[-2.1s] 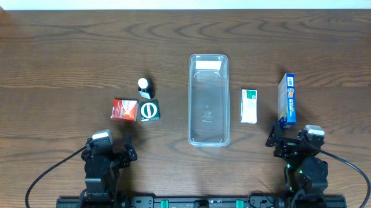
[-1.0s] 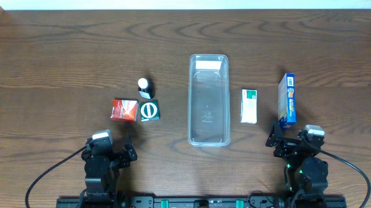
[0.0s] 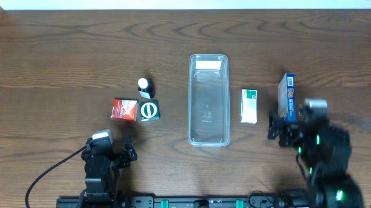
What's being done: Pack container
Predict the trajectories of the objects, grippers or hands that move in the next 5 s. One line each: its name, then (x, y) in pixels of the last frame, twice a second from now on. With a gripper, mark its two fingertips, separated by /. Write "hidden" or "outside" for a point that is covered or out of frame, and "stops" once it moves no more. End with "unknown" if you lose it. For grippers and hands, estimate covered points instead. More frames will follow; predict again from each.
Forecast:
blue and white box: (287, 101) (287, 101) (287, 101) (287, 101) (288, 101) (281, 91) (257, 77) (233, 82) (210, 87) (202, 92) (202, 93)
robot's right gripper: (271, 112)/(303, 112) (267, 73)/(297, 76) (279, 90)/(307, 96) (283, 95)/(305, 97) (286, 102)/(296, 103) (290, 94)/(291, 94) (246, 74)/(246, 74) (211, 81)/(212, 81) (202, 88)/(203, 88) (195, 89)/(206, 90) (202, 89)/(203, 89)

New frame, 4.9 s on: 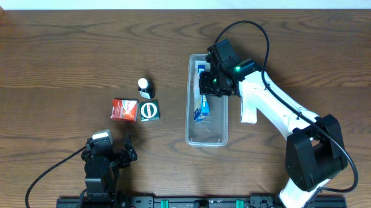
blue and white box: (201, 92) (204, 96) (208, 99) (208, 99) (208, 99) (208, 94) stops
slim white and green box: (249, 106) (249, 106) (249, 106) (249, 106) (249, 106) (249, 106) (249, 106) (249, 106) (249, 106) (252, 108) (249, 98)
robot's right gripper: (201, 89)/(202, 89) (206, 91)/(217, 93) (206, 79)/(218, 81) (201, 101)/(201, 101) (203, 123)/(203, 123) (201, 119)/(201, 119) (205, 115)/(211, 114) (240, 88)/(269, 94) (240, 102)/(260, 108) (245, 110)/(259, 114) (250, 103)/(261, 106)

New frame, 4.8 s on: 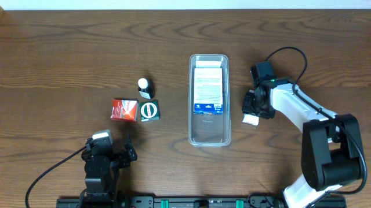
slim white and green box: (253, 108) (243, 86) (208, 83) (205, 89) (202, 89) (201, 89) (199, 89) (198, 89) stops
robot's right gripper: (247, 110)/(258, 113) (237, 89)/(249, 90) (201, 87)/(214, 87) (200, 88)/(208, 87) (212, 92)/(212, 92) (211, 90)/(211, 90) (207, 86)/(207, 86) (205, 88)/(208, 88) (206, 99)/(206, 99) (212, 92)/(224, 91) (284, 75)/(316, 86)

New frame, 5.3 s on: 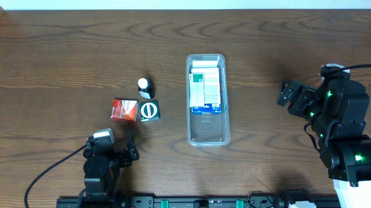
blue and white box: (206, 91) (206, 91) (206, 91) (206, 91) (206, 91) (206, 91) (206, 91) (205, 92) (205, 92) (210, 94) (224, 101)
slim white and green box: (197, 90) (197, 90) (197, 90) (197, 90) (197, 90) (197, 90) (196, 90) (196, 90) (196, 90) (200, 92) (215, 96)
red and white box: (125, 110) (125, 110) (124, 110) (124, 110) (123, 110) (123, 109) hidden hidden hidden (207, 135) (210, 141)
clear plastic container: (208, 100) (208, 100) (208, 100) (208, 100) (208, 100) (208, 100) (207, 100) (206, 100) (205, 100) (208, 103) (219, 109)
robot's left gripper: (101, 137)/(130, 133) (95, 110)/(126, 104) (103, 103)/(132, 103) (110, 106)/(136, 110) (115, 109)/(135, 113) (109, 105)/(130, 107) (142, 105)/(163, 108) (193, 121)/(213, 126) (198, 127)/(217, 129) (197, 126)/(224, 129) (209, 122)/(235, 125)

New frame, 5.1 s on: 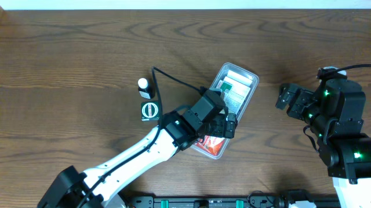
blue and white box: (228, 102) (228, 102) (226, 100) (224, 98) (214, 92) (207, 87) stops
slim white and green box: (219, 97) (219, 97) (216, 95) (214, 93) (205, 88) (198, 86) stops
red and white box: (210, 142) (210, 142) (210, 140) (209, 137) (208, 132) (208, 128) stops
clear plastic container: (222, 110) (222, 110) (220, 108) (218, 106) (211, 100) (207, 96) stops
robot's left gripper: (210, 118)/(237, 123) (187, 105)/(211, 117) (189, 108)/(198, 115) (194, 111)/(194, 111) (190, 108)/(190, 108) (178, 109)/(197, 109) (177, 98)/(206, 104) (119, 91)/(148, 87) (129, 81)/(150, 79) (133, 82)/(151, 81) (137, 82)/(147, 81)

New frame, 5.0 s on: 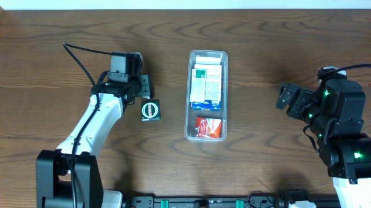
dark bottle with white cap: (145, 88) (145, 88) hidden hidden hidden hidden hidden hidden (205, 110) stops
robot's left gripper: (137, 82)/(147, 81) (139, 83)/(145, 83) (151, 83)/(158, 84) (185, 99)/(192, 100) (200, 102)/(206, 102) (201, 104)/(207, 104) (197, 104)/(216, 103) (178, 96)/(202, 99) (124, 103)/(155, 103) (137, 118)/(163, 118) (142, 115)/(164, 114)

